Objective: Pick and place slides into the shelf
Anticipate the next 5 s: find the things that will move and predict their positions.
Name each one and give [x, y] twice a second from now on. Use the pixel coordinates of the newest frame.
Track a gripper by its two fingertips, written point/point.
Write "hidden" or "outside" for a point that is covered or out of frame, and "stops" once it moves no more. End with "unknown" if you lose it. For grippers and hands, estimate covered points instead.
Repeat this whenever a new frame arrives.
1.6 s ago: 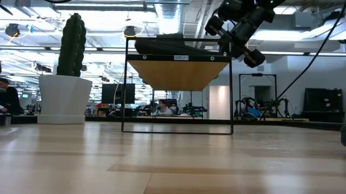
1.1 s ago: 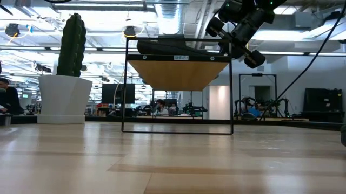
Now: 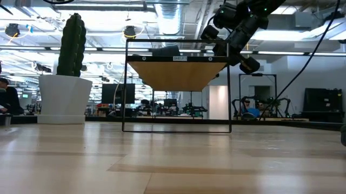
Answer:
robot's left gripper: outside outside outside outside outside outside [121, 38]/[121, 38] [131, 58]/[131, 58] [138, 60]/[138, 60] [137, 61]/[137, 61] [134, 61]/[134, 61]
robot's right gripper: [211, 72]/[213, 74] [210, 71]/[214, 74] [206, 68]/[216, 76] [206, 62]/[218, 73] [227, 37]/[234, 47] [242, 33]/[243, 33] [255, 30]/[255, 30] [260, 28]/[260, 28] stops

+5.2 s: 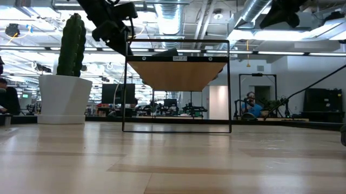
black slide sandal: [344, 135] [344, 135] [344, 135] [344, 135] [344, 135] [344, 135] [344, 135] [344, 135] [338, 124] [309, 39] [282, 6]
robot's left gripper: [133, 60]/[133, 60] [128, 11]/[128, 11] outside outside outside outside outside outside outside outside outside
robot's right gripper: [260, 27]/[260, 27] [295, 21]/[295, 21] [331, 2]/[332, 13] outside outside outside outside outside outside [321, 17]/[321, 18] outside

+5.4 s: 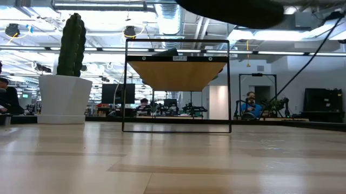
black slide sandal: [230, 5] [189, 5] [166, 14] [163, 19] [167, 24] [169, 29] [169, 35] [165, 43] [166, 46] stops
robot's right gripper: outside outside outside [151, 3]/[151, 3] [155, 11]/[155, 11] [155, 16]/[155, 16] [155, 28]/[155, 28] [151, 35]/[152, 36] [152, 36]/[153, 37] [150, 36]/[154, 41] [150, 34]/[154, 39]

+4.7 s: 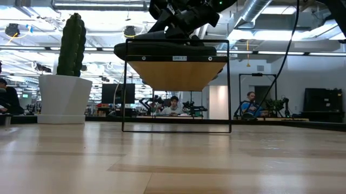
black slide sandal: [165, 48] [165, 49] [167, 50] [172, 50] stops
robot's left gripper: outside outside outside outside outside outside outside outside [79, 18]/[79, 18] [82, 32]/[82, 32] [89, 42]/[89, 42]
robot's right gripper: [150, 36]/[154, 42] [150, 32]/[155, 37] [156, 37]/[161, 42] [171, 39]/[176, 44] [189, 27]/[194, 33] outside outside [288, 3]/[283, 9] [282, 33]/[277, 38] [282, 41]/[277, 45] [282, 41]/[277, 45]

